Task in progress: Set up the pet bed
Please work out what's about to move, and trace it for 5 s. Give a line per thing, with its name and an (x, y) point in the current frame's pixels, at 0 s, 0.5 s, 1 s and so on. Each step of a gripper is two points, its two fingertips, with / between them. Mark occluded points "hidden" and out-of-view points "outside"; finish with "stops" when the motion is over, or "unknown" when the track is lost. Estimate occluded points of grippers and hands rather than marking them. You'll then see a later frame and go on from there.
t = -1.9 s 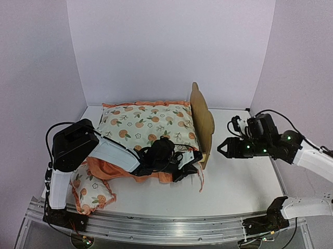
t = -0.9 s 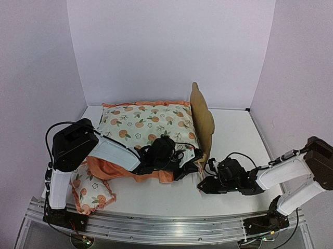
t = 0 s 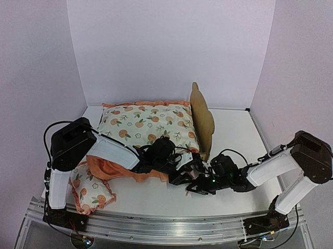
robot's left gripper: (191, 171)/(194, 181) (179, 177)/(181, 191) (182, 186)/(185, 196) (188, 181)/(190, 188) (185, 181)/(185, 181) (175, 167)/(175, 167) (172, 162)/(172, 162) (171, 161)/(171, 161) (176, 162)/(176, 162) (177, 166)/(177, 166) (177, 166)/(177, 166)
robot's right gripper: (188, 188)/(188, 188) (189, 189)/(189, 189) (187, 185)/(187, 185) (185, 180)/(185, 180) (186, 179)/(188, 180) (187, 178)/(196, 179) (174, 177)/(185, 176) (186, 180)/(186, 180) (195, 186)/(196, 186) (185, 184)/(192, 183) (193, 185)/(193, 185)

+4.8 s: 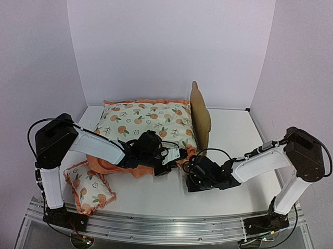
robot's left gripper: (177, 166)/(177, 166) (177, 168)/(177, 168) (182, 172)/(182, 176) (181, 169)/(178, 186) (189, 164)/(187, 181) (191, 169)/(191, 173) (183, 171)/(183, 177) (178, 175)/(179, 184) (178, 178)/(179, 181) (174, 172)/(174, 172) (171, 169)/(171, 169)
robot's right gripper: (188, 184)/(189, 184) (197, 179)/(197, 179) (195, 179)/(195, 179) (195, 178)/(195, 178) (190, 174)/(190, 174) (188, 172)/(188, 172) (196, 173)/(199, 173) (189, 177)/(197, 176) (189, 175)/(196, 175) (187, 175)/(196, 174) (186, 177)/(187, 177)

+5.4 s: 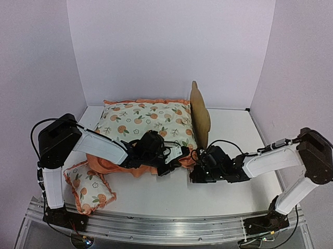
robot's left gripper: (180, 166)/(180, 166) (186, 170)/(186, 170) (190, 182)/(190, 182) (188, 173)/(188, 180) (193, 162)/(193, 173) (196, 167)/(196, 167) (194, 163)/(194, 163) (193, 162)/(193, 162) (189, 162)/(189, 162) (186, 172)/(186, 172) (183, 174)/(180, 185)
robot's right gripper: (190, 176)/(190, 176) (193, 170)/(193, 170) (196, 170)/(196, 170) (198, 170)/(198, 170) (197, 170)/(197, 170) (196, 168)/(196, 168) (195, 178)/(203, 179) (183, 183)/(188, 184) (191, 181)/(191, 181) (192, 168)/(193, 168) (193, 171)/(193, 171)

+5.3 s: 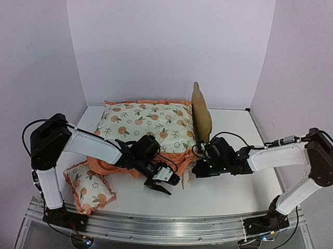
robot's left gripper: (177, 182)/(171, 194) (190, 163)/(192, 168) (187, 160)/(189, 165) (182, 160)/(186, 164) (183, 161)/(187, 165) (186, 165)/(186, 165) (181, 158)/(181, 158) (184, 162)/(184, 163) (184, 160)/(189, 165) (185, 162)/(189, 167) (185, 155)/(185, 155)
robot's right gripper: (193, 170)/(194, 170) (194, 170)/(194, 170) (194, 170)/(194, 170) (193, 169)/(193, 169) (192, 169)/(192, 169) (195, 170)/(195, 170) (197, 168)/(197, 168) (197, 170)/(197, 170) (199, 175)/(199, 175) (199, 176)/(199, 176) (196, 174)/(197, 174)

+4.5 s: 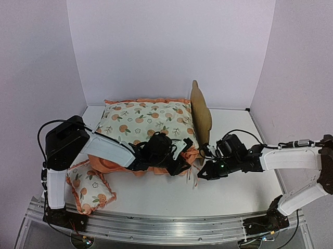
robot's left gripper: (184, 161)/(189, 167) (185, 157)/(185, 157) (178, 131)/(178, 131) (173, 127)/(173, 128) (167, 124)/(172, 139) (175, 161)/(174, 173) (170, 157)/(173, 169) (164, 132)/(168, 145) (170, 139)/(172, 150) (170, 145)/(170, 157) (169, 152)/(169, 164)
robot's right gripper: (199, 176)/(199, 176) (197, 174)/(197, 174) (192, 168)/(192, 168) (187, 167)/(187, 167) (183, 158)/(183, 158) (181, 143)/(181, 143) (182, 140)/(182, 140) (186, 140)/(186, 140) (190, 145)/(190, 145) (190, 148)/(190, 148) (188, 151)/(188, 151)

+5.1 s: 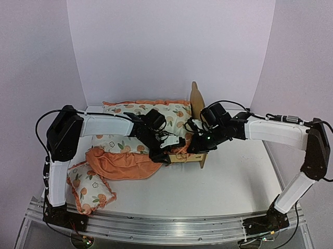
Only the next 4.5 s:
large orange-print cushion with ruffle and ties: (140, 138) (141, 136) (141, 133) (140, 130) (139, 128) (137, 129) (137, 131) stops
wooden pet bed frame with headboard: (157, 132) (158, 129) (156, 126) (154, 122) (152, 119) (150, 120) (150, 123) (152, 126) stops
small orange-print pillow: (90, 188) (90, 188) (90, 188) (90, 188) (90, 188) (90, 188) (91, 185) (91, 179) stops
robot's left gripper: (169, 153)/(169, 164) (170, 157)/(170, 159) (174, 143)/(174, 144) (174, 140)/(175, 141) (173, 138)/(174, 139) (172, 134)/(173, 135) (167, 146)/(168, 148) (168, 148)/(169, 152) (162, 126)/(165, 144) (164, 167)/(166, 177)
robot's right gripper: (188, 151)/(188, 151) (190, 153)/(194, 152) (198, 165)/(205, 163) (183, 149)/(191, 147) (179, 141)/(180, 141) (189, 153)/(189, 153) (197, 160)/(197, 160) (188, 169)/(188, 170) (182, 168)/(182, 168) (178, 166)/(178, 167)

